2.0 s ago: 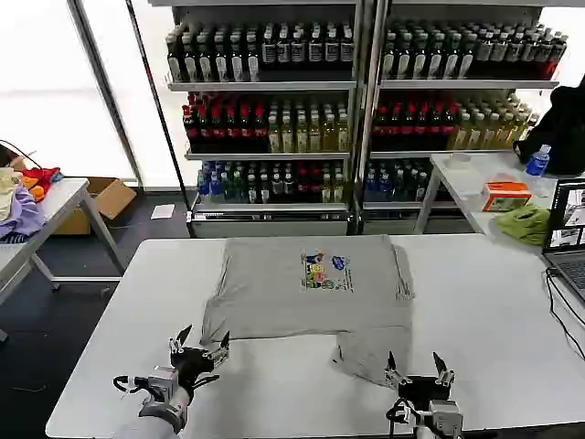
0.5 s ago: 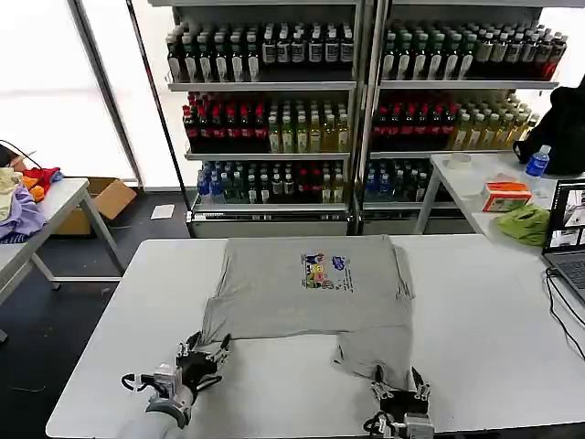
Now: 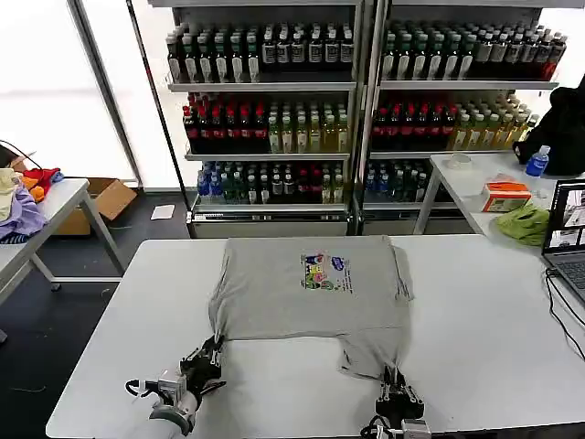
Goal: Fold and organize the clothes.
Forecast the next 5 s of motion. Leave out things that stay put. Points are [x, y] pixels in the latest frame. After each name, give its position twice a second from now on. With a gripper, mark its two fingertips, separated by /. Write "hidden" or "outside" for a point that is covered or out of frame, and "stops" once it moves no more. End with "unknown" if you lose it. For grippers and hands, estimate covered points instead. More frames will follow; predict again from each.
gray printed shirt: [314, 291] [313, 292] [313, 279] [312, 270] stops
robot's left gripper: [218, 339]/[219, 339] [216, 332]/[217, 332] [215, 308]/[216, 308] [223, 286]/[223, 286] [227, 273]/[227, 273] [216, 269]/[243, 270] [216, 266]/[243, 267] [214, 269]/[241, 271] [211, 274]/[239, 276] [208, 278]/[236, 279] [205, 280]/[233, 282]
robot's right gripper: [391, 371]/[391, 371] [397, 346]/[397, 346] [404, 310]/[404, 310] [397, 270]/[397, 270] [385, 248]/[385, 248] [369, 251]/[398, 247] [367, 246]/[395, 246] [369, 242]/[398, 244] [385, 256]/[416, 257] [393, 273]/[424, 274] [394, 280]/[423, 280]

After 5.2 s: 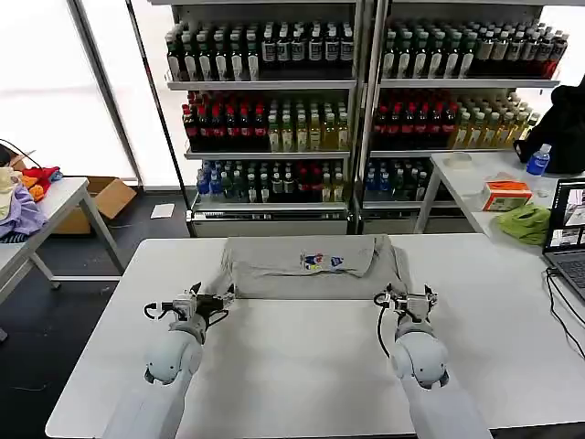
gray printed shirt: [312, 268] [312, 268] [312, 271] [314, 285] [315, 301] [317, 317] [317, 330] [316, 335] stops
robot's left gripper: [206, 281]/[232, 282] [219, 289]/[220, 289] [219, 296]/[219, 296] [219, 300]/[219, 300] [211, 308]/[211, 308] [206, 340]/[206, 340] [201, 370]/[202, 370] [189, 373]/[226, 375] [191, 342]/[229, 344] [203, 296]/[237, 306] [217, 256]/[245, 263]
robot's right gripper: [393, 283]/[422, 283] [408, 295]/[408, 295] [405, 307]/[405, 307] [407, 311]/[407, 311] [411, 314]/[411, 314] [427, 348]/[427, 348] [420, 374]/[443, 376] [416, 368]/[457, 372] [430, 329]/[471, 334] [414, 265]/[449, 261] [396, 223]/[426, 217]

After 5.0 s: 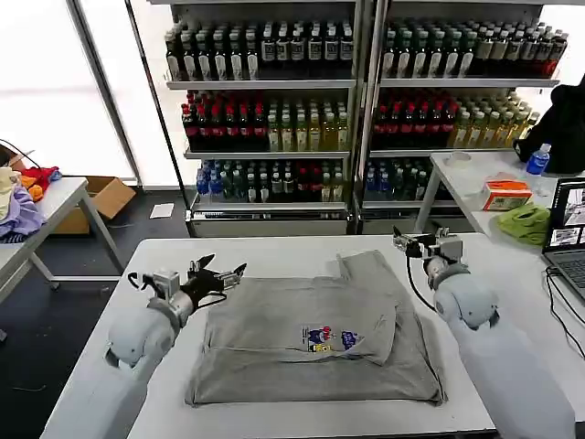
gray printed shirt: [315, 336] [315, 336] [315, 336] [315, 336] [315, 336] [315, 336] [313, 336] [311, 333] [311, 334] [310, 343] [310, 353]
robot's left gripper: [217, 256]/[245, 263] [213, 256]/[239, 261] [211, 267]/[236, 272] [212, 273]/[237, 278] [217, 274]/[231, 277] [227, 282]/[227, 282] [230, 282]/[230, 282] [227, 272]/[227, 272] [224, 271]/[224, 271] [223, 285]/[223, 285] [219, 311]/[219, 311]
robot's right gripper: [396, 223]/[426, 217] [384, 229]/[411, 225] [371, 240]/[397, 236] [369, 250]/[394, 247] [365, 255]/[389, 252] [376, 261]/[376, 261] [376, 266]/[376, 266] [377, 254]/[377, 254] [382, 245]/[382, 245] [396, 271]/[396, 271] [408, 304]/[408, 304]

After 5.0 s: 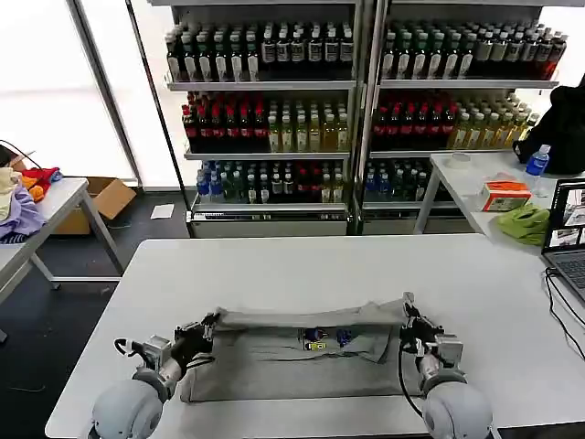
gray printed shirt: [310, 353] [310, 358] [310, 358] [310, 358] [310, 358] [310, 358] [300, 358] [233, 353] [182, 349] [205, 351] [219, 351]
robot's left gripper: [219, 311]/[219, 311] [214, 332]/[222, 334] [205, 330]/[234, 340] [193, 326]/[223, 333] [189, 334]/[219, 336] [211, 343]/[211, 343] [208, 344]/[208, 344] [134, 329]/[134, 329] [76, 305]/[76, 305] [164, 318]/[164, 318] [218, 322]/[218, 322]
robot's right gripper: [408, 304]/[408, 304] [412, 329]/[412, 329] [390, 341]/[423, 340] [404, 320]/[438, 320] [406, 296]/[442, 296] [409, 290]/[446, 290] [412, 285]/[448, 286] [408, 280]/[445, 280] [414, 279]/[452, 280] [425, 288]/[463, 290] [428, 297]/[467, 300]

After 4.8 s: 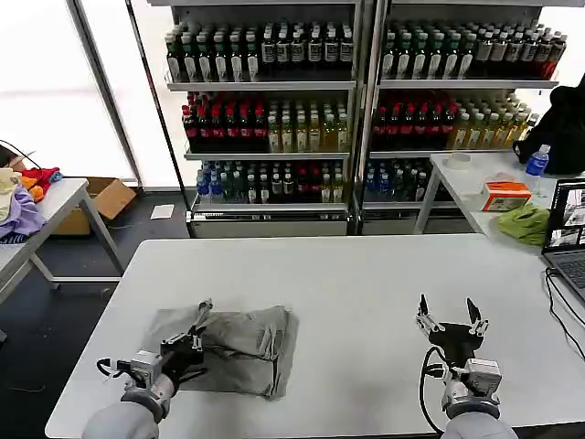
gray printed shirt: [217, 351] [222, 351] [226, 351] [229, 351] [229, 351] [229, 351] [229, 351] [229, 351] [229, 351] [229, 351] [213, 349]
robot's left gripper: [201, 322]/[201, 322] [239, 321]/[239, 321] [259, 324]/[259, 324] [255, 324]/[285, 329] [279, 333]/[308, 335] [236, 319]/[266, 318] [182, 320]/[214, 318] [176, 326]/[207, 325] [175, 335]/[206, 335] [194, 339]/[194, 339] [192, 338]/[192, 338]
robot's right gripper: [426, 293]/[465, 296] [428, 298]/[467, 302] [428, 302]/[467, 306] [427, 304]/[465, 307] [422, 301]/[460, 304] [404, 296]/[440, 296] [389, 293]/[424, 292] [391, 295]/[426, 294] [394, 295]/[429, 295] [395, 295]/[430, 294] [395, 291]/[431, 290]

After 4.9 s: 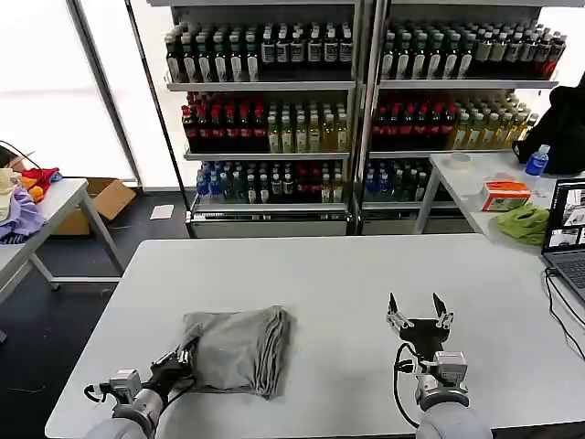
gray printed shirt: [229, 352] [149, 336] [124, 327] [157, 325] [204, 331] [235, 343] [242, 346] stops
robot's left gripper: [194, 339]/[195, 339] [135, 323]/[135, 323] [71, 293]/[71, 293] [168, 298]/[168, 298] [240, 313]/[240, 313] [256, 307]/[288, 314] [230, 299]/[262, 302] [178, 297]/[212, 298] [162, 302]/[196, 302] [161, 306]/[195, 304] [160, 308]/[195, 305]
robot's right gripper: [395, 292]/[431, 291] [391, 288]/[427, 287] [391, 290]/[427, 289] [405, 292]/[441, 293] [410, 294]/[447, 295] [395, 299]/[431, 299] [365, 309]/[399, 309] [326, 314]/[356, 316] [300, 315]/[328, 317] [294, 326]/[312, 327] [296, 338]/[296, 338]

